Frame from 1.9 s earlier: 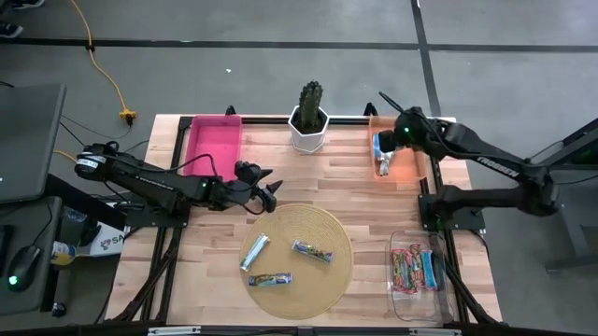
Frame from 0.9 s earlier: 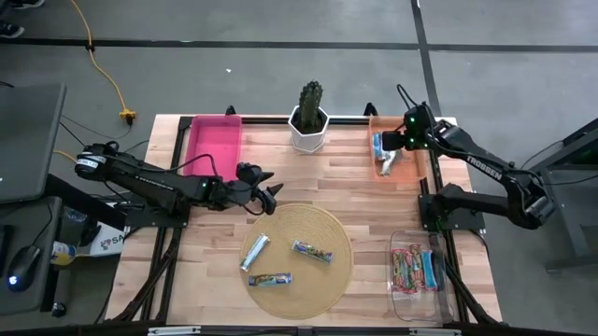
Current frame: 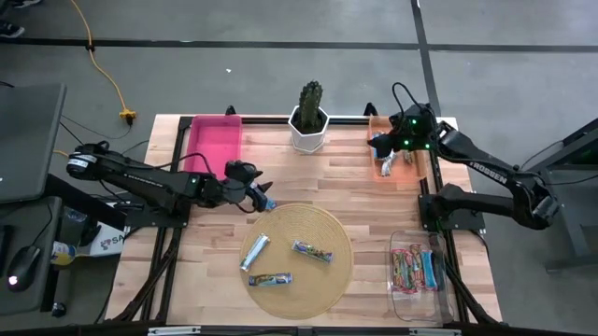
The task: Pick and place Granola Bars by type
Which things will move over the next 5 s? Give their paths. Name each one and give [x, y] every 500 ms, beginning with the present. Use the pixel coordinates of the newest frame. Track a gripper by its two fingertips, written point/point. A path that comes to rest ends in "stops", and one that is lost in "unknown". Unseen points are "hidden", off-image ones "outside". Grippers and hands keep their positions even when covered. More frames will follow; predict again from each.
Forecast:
blue granola bar: [264, 198] [264, 198] [264, 198] [264, 198] [264, 198] [264, 198] [264, 198] [270, 194] [284, 188] [268, 170] [236, 156]
robot's left gripper: [263, 172]/[272, 182] [263, 194]/[264, 209] [258, 189]/[256, 203] [257, 191]/[252, 204] [263, 191]/[256, 203] [267, 192]/[260, 203] [264, 191]/[262, 196] [272, 188]/[271, 192] [290, 192]/[289, 194] [272, 160]/[271, 162] [223, 117]/[225, 119]
robot's right gripper: [367, 142]/[372, 139] [366, 162]/[367, 157] [369, 188]/[368, 180] [379, 187]/[376, 178] stops

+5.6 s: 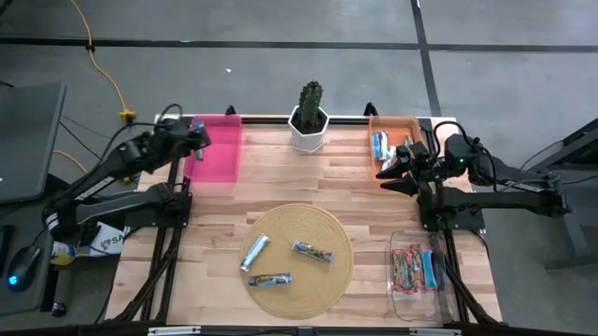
blue granola bar: [198, 140] [208, 148] [209, 148] [214, 151] [218, 154] stops
robot's left gripper: [199, 137]/[201, 136] [210, 144]/[213, 143] [208, 141]/[211, 140] [209, 147]/[216, 145] [228, 131]/[236, 130] [228, 134]/[231, 136] [232, 160]/[232, 164] [246, 204]/[246, 212] [250, 223]/[253, 233] [243, 234]/[249, 241] [242, 243]/[251, 249]

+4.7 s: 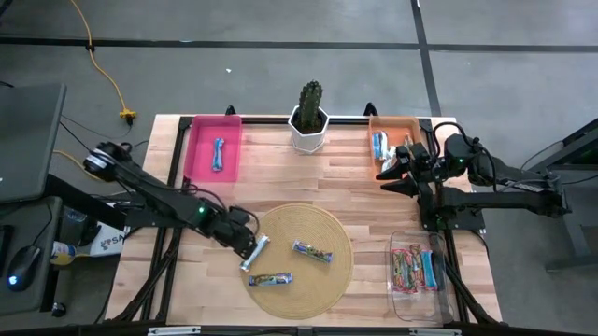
silver and light blue granola bar: [254, 252] [254, 252] [254, 252] [254, 252] [254, 252] [254, 253] [259, 245] [284, 210] [323, 173] [350, 161] [367, 154]
robot's left gripper: [241, 241]/[249, 247] [247, 244]/[255, 251] [252, 242]/[261, 249] [253, 242]/[262, 249] [255, 246]/[264, 252] [255, 248]/[262, 253] [259, 248]/[262, 251] [290, 207]/[292, 210] [333, 154]/[335, 158] [360, 142]/[361, 146] [371, 148]/[372, 152]
robot's right gripper: [380, 187]/[377, 179] [380, 187]/[377, 179] [380, 187]/[377, 179] [380, 187]/[377, 179] [380, 188]/[377, 180] [380, 188]/[377, 180] [380, 188]/[377, 180] [380, 188]/[377, 180] [380, 180]/[376, 171] [372, 165]/[371, 154] [362, 163]/[360, 152]

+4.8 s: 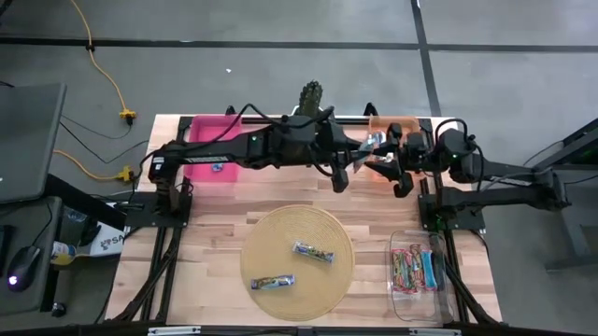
silver and light blue granola bar: [366, 153] [367, 154] [367, 154] [367, 154] [367, 154] [367, 154] [367, 153] [367, 153] [364, 153] [365, 142] [379, 123]
robot's left gripper: [368, 146]/[369, 151] [372, 148]/[373, 153] [372, 147]/[373, 152] [372, 146]/[373, 151] [371, 147]/[372, 151] [372, 148]/[373, 153] [371, 149]/[372, 153] [372, 139]/[374, 151] [333, 88]/[343, 103] [272, 138]/[282, 148] [272, 183]/[279, 193]
robot's right gripper: [364, 162]/[363, 151] [364, 168]/[361, 157] [362, 172]/[358, 156] [352, 170]/[347, 154] [351, 165]/[349, 157] [350, 164]/[349, 159] [350, 165]/[349, 160] [350, 165]/[349, 160] [349, 167]/[347, 162] [351, 152]/[351, 147] [361, 133]/[361, 128]

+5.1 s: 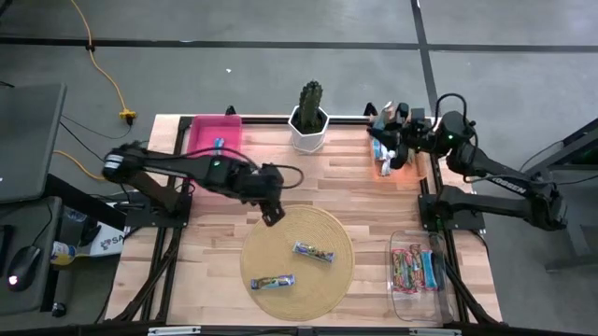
silver and light blue granola bar: [381, 119] [392, 105] [401, 128] [400, 141] [400, 154] [399, 160] stops
robot's left gripper: [273, 190]/[280, 200] [271, 207]/[276, 213] [270, 202]/[273, 209] [260, 198]/[263, 207] [249, 191]/[250, 200] [245, 192]/[246, 201] [245, 192]/[246, 201] [247, 191]/[248, 200] [249, 186]/[250, 195] [251, 186]/[252, 195] [257, 182]/[259, 191]
robot's right gripper: [365, 129]/[366, 125] [377, 114]/[379, 113] [391, 135]/[394, 135] [395, 152]/[399, 152] [396, 160]/[402, 160] [396, 165]/[404, 164] [396, 163]/[397, 163] [385, 148]/[385, 148] [390, 155]/[390, 155] [384, 170]/[383, 170] [376, 180]/[376, 180]

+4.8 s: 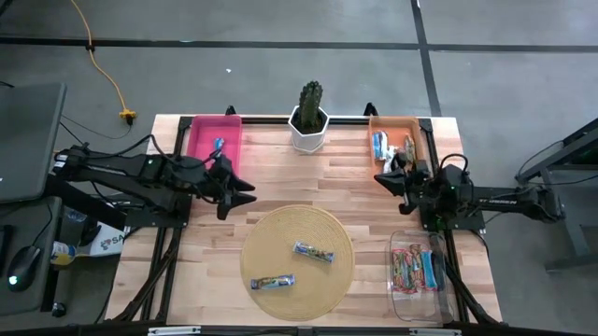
robot's left gripper: [255, 187]/[257, 197] [257, 177]/[259, 186] [257, 170]/[260, 178] [262, 175]/[266, 184] [274, 192]/[275, 205] [288, 222]/[286, 234] [296, 226]/[291, 242] [312, 238]/[303, 256] [315, 243]/[306, 260] [314, 241]/[306, 258] [312, 244]/[307, 254]
robot's right gripper: [374, 177]/[374, 177] [386, 185]/[386, 185] [382, 186]/[382, 186] [376, 177]/[376, 177] stops

